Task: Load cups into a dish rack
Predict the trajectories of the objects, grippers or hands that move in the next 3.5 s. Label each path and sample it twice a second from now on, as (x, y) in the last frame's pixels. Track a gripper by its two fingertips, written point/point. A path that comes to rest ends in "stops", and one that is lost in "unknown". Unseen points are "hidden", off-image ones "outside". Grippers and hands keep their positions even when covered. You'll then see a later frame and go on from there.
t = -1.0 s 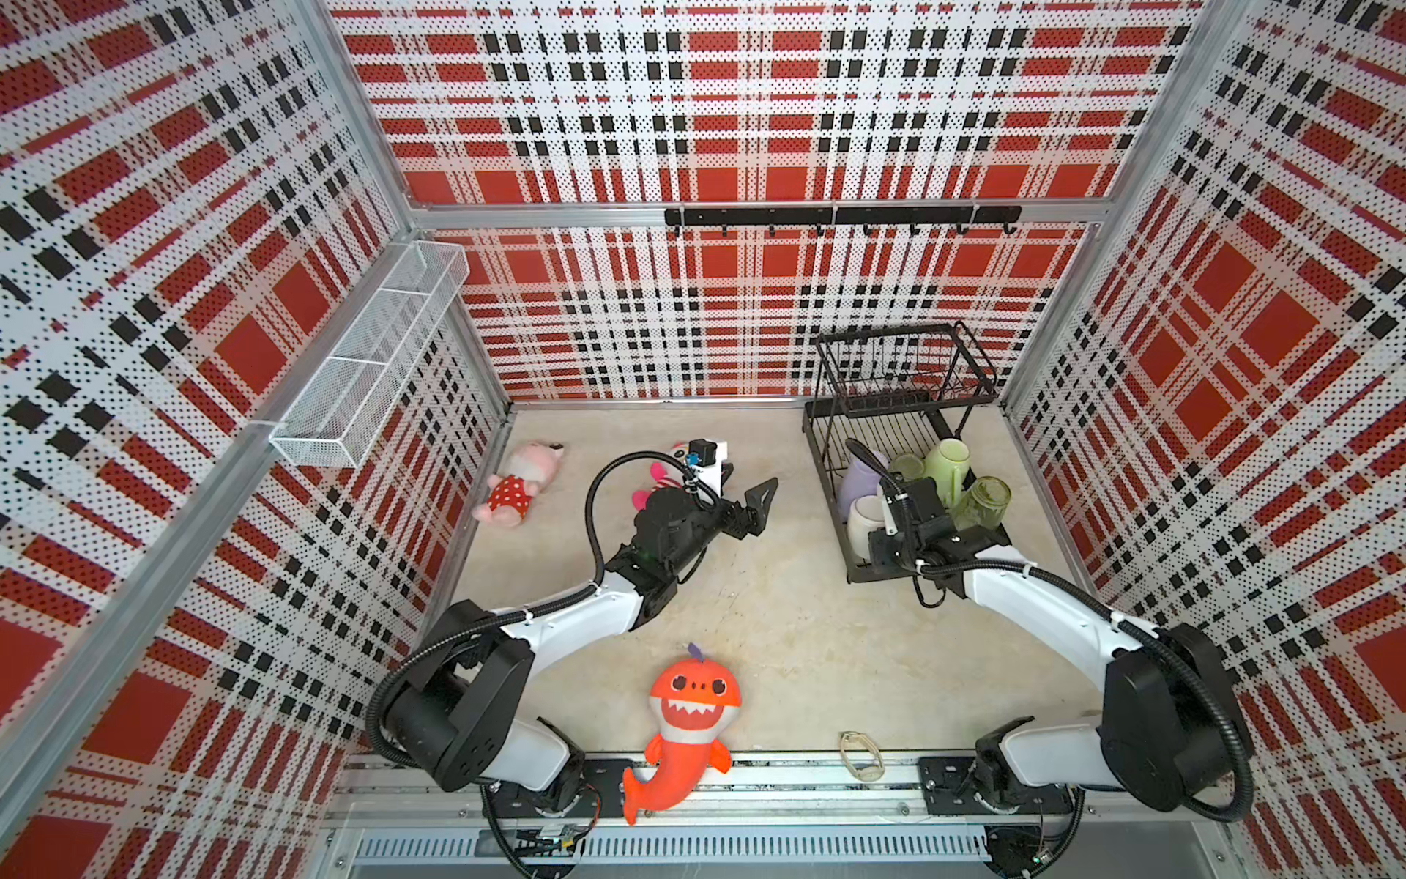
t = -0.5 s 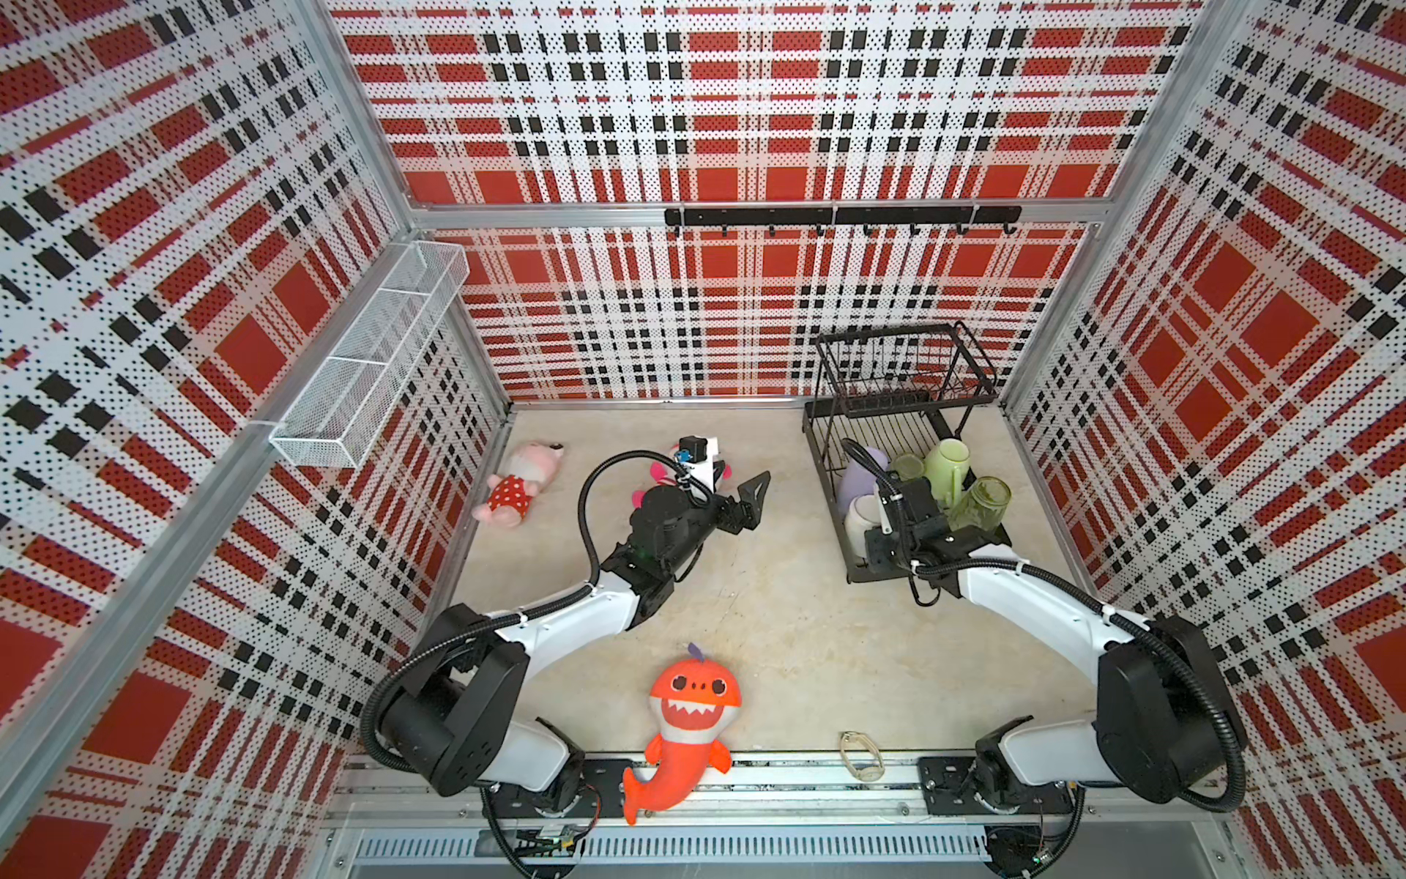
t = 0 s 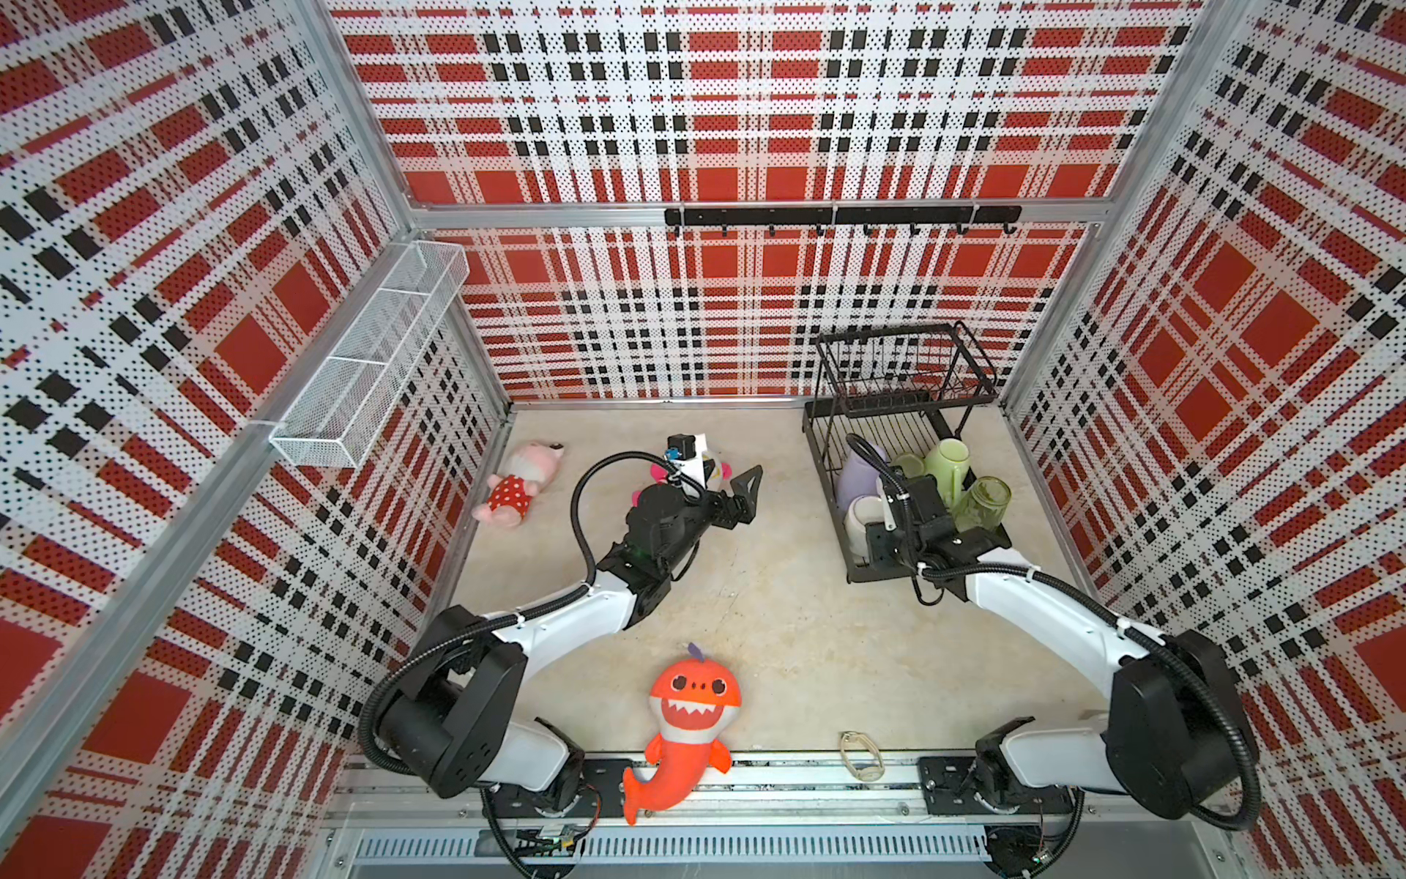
robot's left gripper: (713, 462)/(758, 469) (635, 468)/(687, 458) (573, 500)/(632, 483) (560, 529)/(620, 522) (539, 525)/(598, 514) stops
robot's right gripper: (868, 538)/(896, 534) (868, 529)/(925, 521) (893, 532)/(954, 527) (937, 535)/(998, 542) (931, 532)/(990, 537) stops

